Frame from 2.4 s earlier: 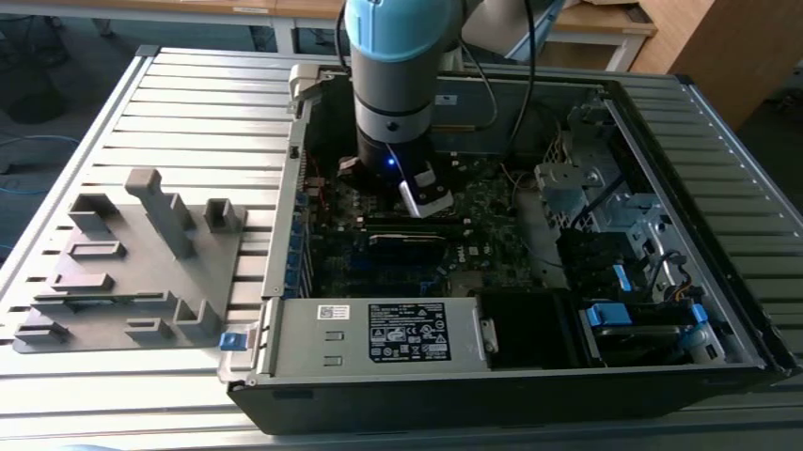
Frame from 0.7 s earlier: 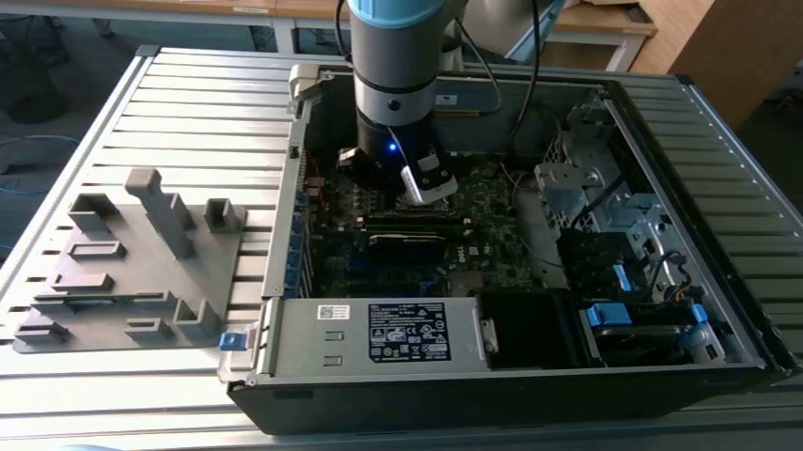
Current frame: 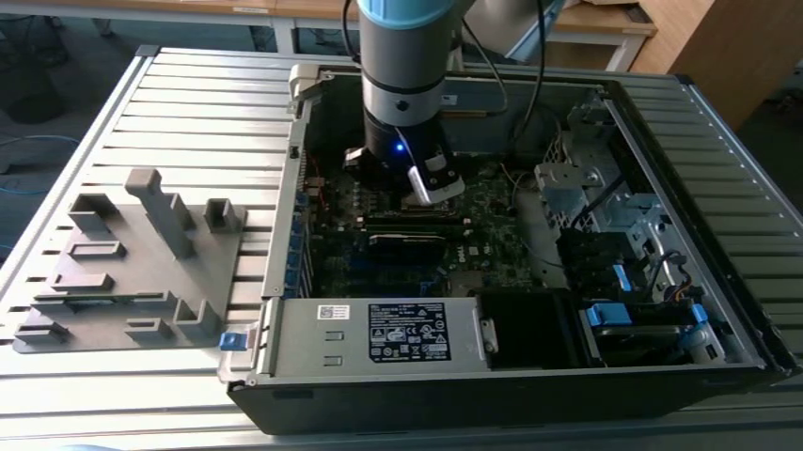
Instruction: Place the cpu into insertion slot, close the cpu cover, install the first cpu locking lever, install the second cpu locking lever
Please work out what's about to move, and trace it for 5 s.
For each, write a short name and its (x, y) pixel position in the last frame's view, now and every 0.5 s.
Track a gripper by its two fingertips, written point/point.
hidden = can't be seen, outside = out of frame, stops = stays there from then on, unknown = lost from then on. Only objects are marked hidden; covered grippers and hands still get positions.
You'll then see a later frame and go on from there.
gripper: (402, 207)/(401, 207) (406, 206)/(406, 206) (409, 204)/(408, 204) (408, 198)/(408, 198) (409, 194)/(408, 194) (414, 192)/(414, 192) (422, 191)/(422, 191) stops

